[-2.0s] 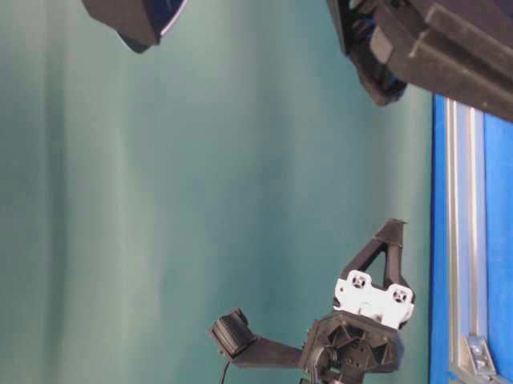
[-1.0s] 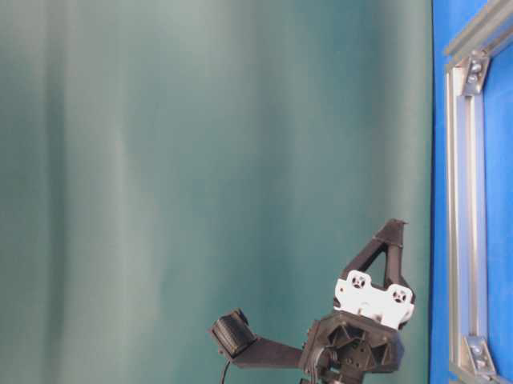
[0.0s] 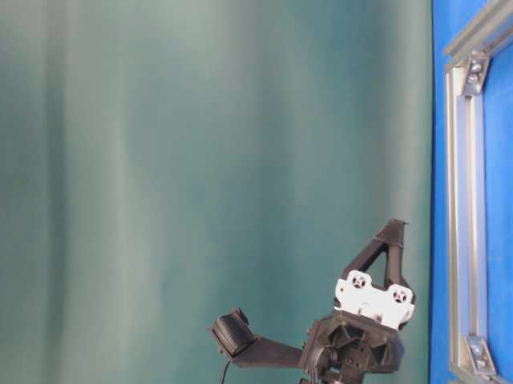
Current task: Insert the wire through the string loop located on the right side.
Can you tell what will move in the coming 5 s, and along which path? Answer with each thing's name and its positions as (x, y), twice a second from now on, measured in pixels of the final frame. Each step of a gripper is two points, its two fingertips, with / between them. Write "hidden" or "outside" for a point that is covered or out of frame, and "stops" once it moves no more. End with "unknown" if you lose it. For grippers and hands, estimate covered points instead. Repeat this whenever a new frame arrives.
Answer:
left gripper: (404, 222)/(401, 220) (404, 222)/(401, 220) (401, 221)/(398, 219) (399, 220)/(396, 219) (398, 220)/(395, 218) (399, 219)/(396, 218) (400, 219)/(396, 218) (400, 219)/(397, 218) (404, 216)/(400, 214) (458, 229)/(452, 226) (511, 258)/(509, 255)

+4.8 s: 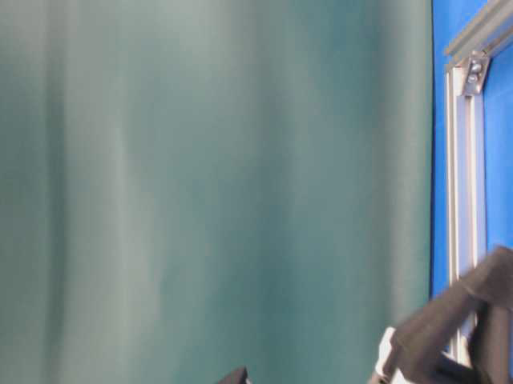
left gripper: (511, 252)/(506, 249) (511, 268)/(511, 264) (509, 111)/(501, 108) (511, 51)/(504, 48) (511, 11)/(510, 20) outside outside outside outside outside outside

